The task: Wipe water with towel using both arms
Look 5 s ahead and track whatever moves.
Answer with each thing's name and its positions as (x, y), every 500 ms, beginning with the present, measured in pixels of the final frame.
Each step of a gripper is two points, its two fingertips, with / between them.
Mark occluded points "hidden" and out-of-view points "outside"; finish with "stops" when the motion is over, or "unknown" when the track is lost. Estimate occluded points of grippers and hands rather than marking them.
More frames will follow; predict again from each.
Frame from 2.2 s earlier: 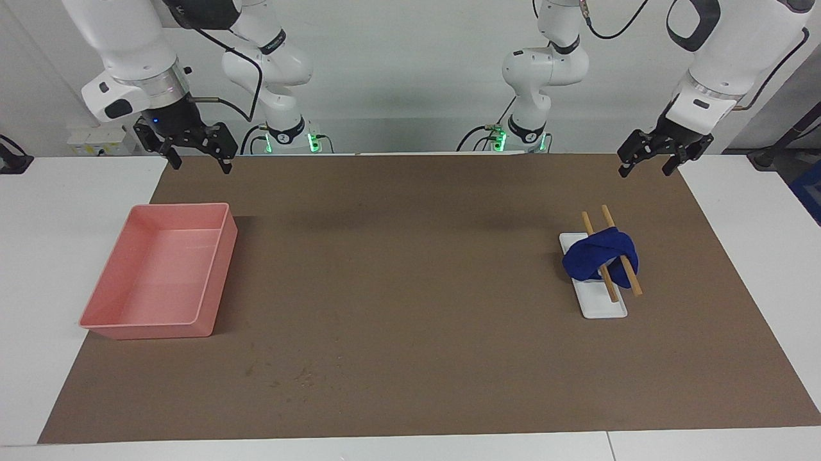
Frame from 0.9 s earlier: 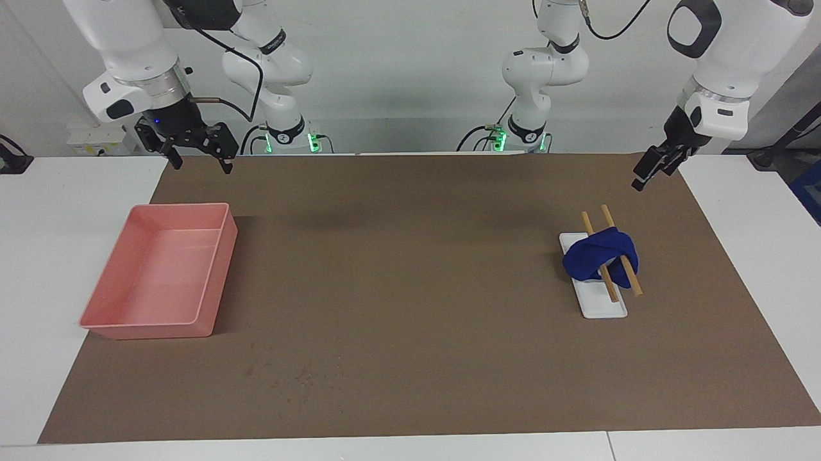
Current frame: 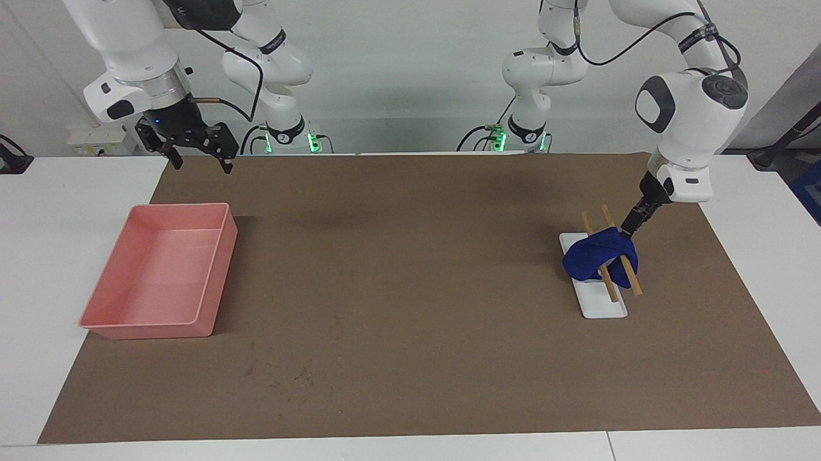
blue towel: (602, 256) (602, 256) (601, 257) (601, 256) (602, 249) (578, 234) (512, 222) (457, 208) (404, 189) (392, 180) (392, 177)
robot's left gripper: (628, 235)/(647, 215) (632, 259)/(643, 235) (620, 260)/(628, 238) (626, 251)/(628, 244) (626, 236)/(628, 230) (605, 222)/(604, 216) (522, 205)/(521, 199) (452, 185)/(449, 179) (412, 162)/(408, 156) (409, 155)/(404, 149) (407, 154)/(402, 148)
robot's right gripper: (181, 165)/(227, 170) (181, 165)/(227, 170) (181, 165)/(227, 170) (181, 165)/(227, 170) (181, 165)/(227, 170) (182, 165)/(227, 172) (227, 160)/(262, 174) (310, 154)/(332, 173) (345, 158)/(363, 181) (358, 159)/(374, 181) (356, 159)/(370, 180)

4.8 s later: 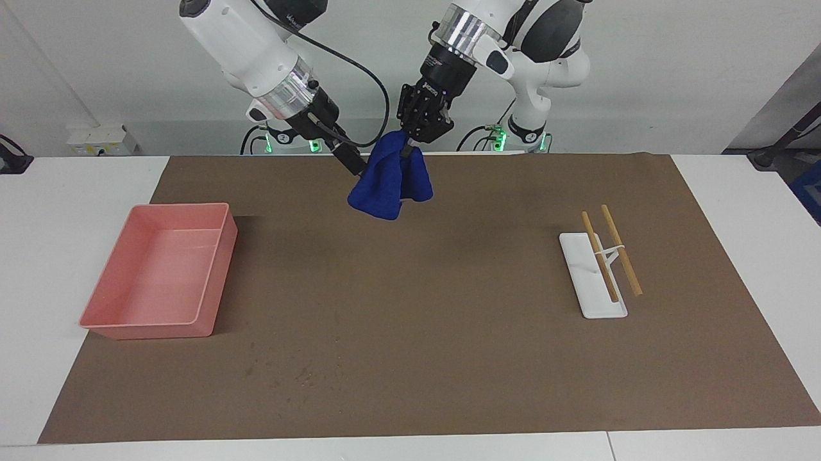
blue towel: (390, 177) (394, 177) (393, 175) (394, 175) (394, 175) (388, 178) (370, 194) (340, 248) (298, 345) (290, 376) (310, 373)
robot's left gripper: (407, 154)/(402, 148) (407, 154)/(402, 148) (407, 153)/(402, 148) (406, 152)/(400, 147) (406, 152)/(400, 147) (415, 157)/(400, 143) (445, 168)/(427, 144) (527, 185)/(524, 158) (616, 183)/(633, 163) (658, 173)/(692, 162) (647, 179)/(686, 171)
robot's right gripper: (356, 158)/(371, 180) (357, 169)/(370, 189) (360, 177)/(371, 196) (380, 179)/(392, 194) (386, 188)/(389, 191) (383, 189)/(385, 192) (363, 208)/(365, 211) (326, 289)/(328, 292) (295, 355)/(298, 358) (288, 389)/(290, 391) (312, 377)/(315, 380)

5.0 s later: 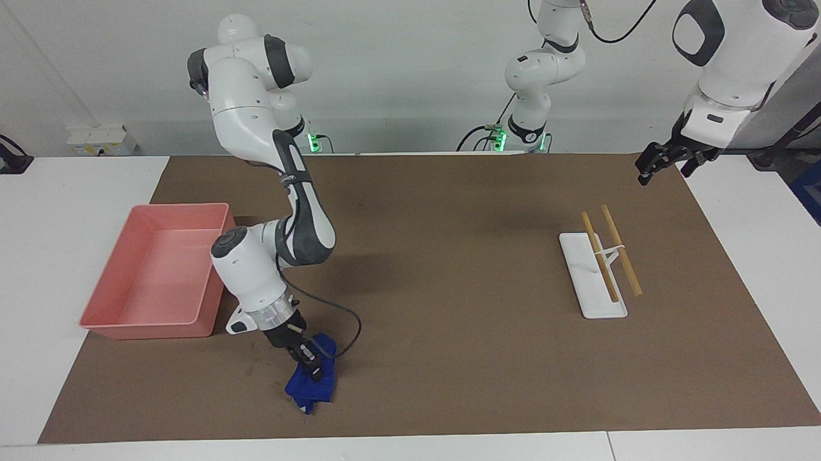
blue towel: (312, 373) (326, 349) (333, 321) (324, 247) (293, 223) (218, 218) (177, 224) (179, 236) (201, 247) stops
robot's left gripper: (646, 181)/(686, 173) (636, 188)/(674, 180) (633, 187)/(672, 180) (630, 186)/(670, 182) (629, 186)/(669, 182) (630, 185)/(670, 181) (624, 187)/(662, 182) (620, 188)/(658, 183) stops
robot's right gripper: (314, 376)/(317, 378) (328, 351)/(332, 354) (332, 294)/(336, 295) (323, 246)/(327, 247) (294, 227)/(297, 228) (210, 219)/(215, 220) (170, 228)/(175, 229) (182, 239)/(189, 241) (161, 221)/(197, 227) (180, 194)/(224, 199) (174, 174)/(220, 183)

